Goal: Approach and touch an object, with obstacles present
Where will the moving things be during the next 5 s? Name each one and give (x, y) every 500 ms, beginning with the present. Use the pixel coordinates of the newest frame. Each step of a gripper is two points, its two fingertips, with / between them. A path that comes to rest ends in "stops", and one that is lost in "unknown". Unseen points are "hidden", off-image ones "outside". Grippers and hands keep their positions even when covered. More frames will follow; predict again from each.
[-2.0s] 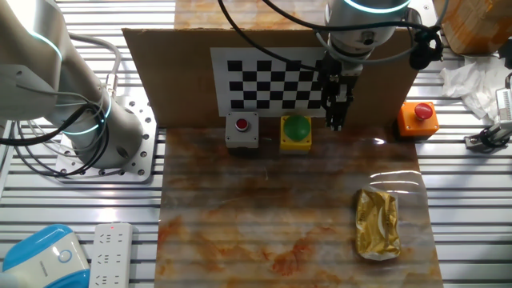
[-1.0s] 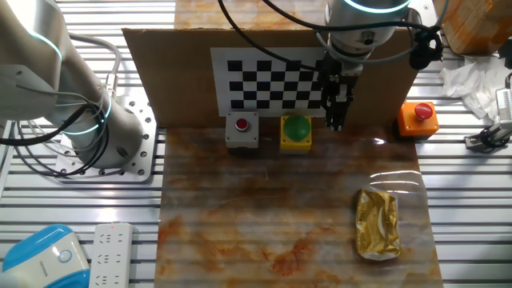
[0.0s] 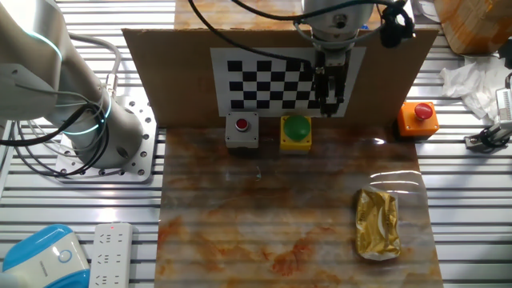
gripper: (325, 96)/(326, 116) (325, 106)/(325, 107) (326, 106)/(326, 106) (326, 104)/(326, 104) (328, 93)/(328, 93) (328, 90)/(328, 90) (329, 89)/(329, 89) (341, 80)/(341, 80) (350, 63)/(350, 63) (361, 44)/(361, 44) (374, 23)/(374, 23)

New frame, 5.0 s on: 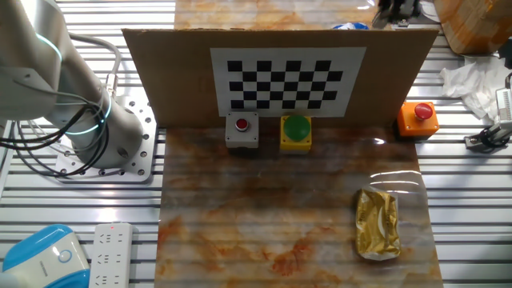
gripper: (375, 20)/(375, 20) (377, 7)/(377, 7) outside outside outside outside stops

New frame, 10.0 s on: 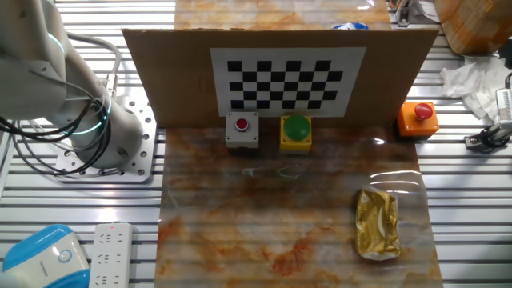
gripper: outside outside outside outside (390, 4)/(390, 4) (393, 18)/(393, 18) (395, 23)/(395, 23) (395, 31)/(395, 31) stops

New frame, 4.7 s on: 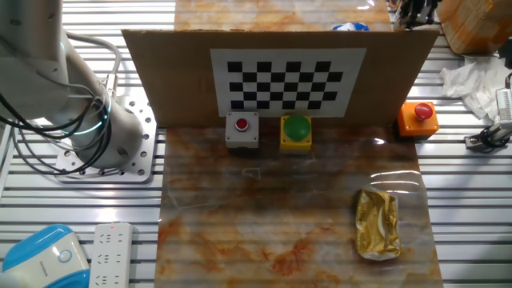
gripper: (394, 31)/(394, 31) (394, 30)/(394, 30) (394, 29)/(394, 29) (394, 29)/(394, 29) (394, 30)/(394, 30) (395, 30)/(395, 30) (395, 31)/(395, 31) (393, 29)/(393, 29) (387, 13)/(387, 13) (371, 10)/(371, 10) (361, 9)/(361, 9)

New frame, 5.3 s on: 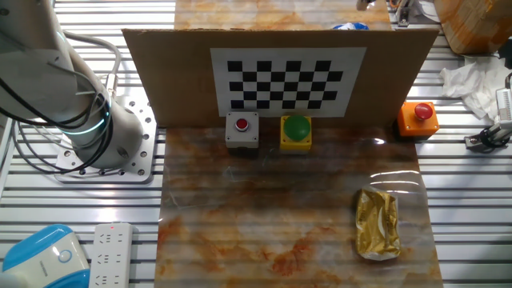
gripper: (355, 10)/(355, 10) (347, 15)/(347, 15) (342, 18)/(342, 18) (340, 17)/(340, 17) (340, 17)/(340, 17) (340, 17)/(340, 17) (339, 17)/(339, 17) (338, 17)/(338, 17) (339, 17)/(339, 17) (336, 25)/(336, 25) (337, 35)/(337, 35)

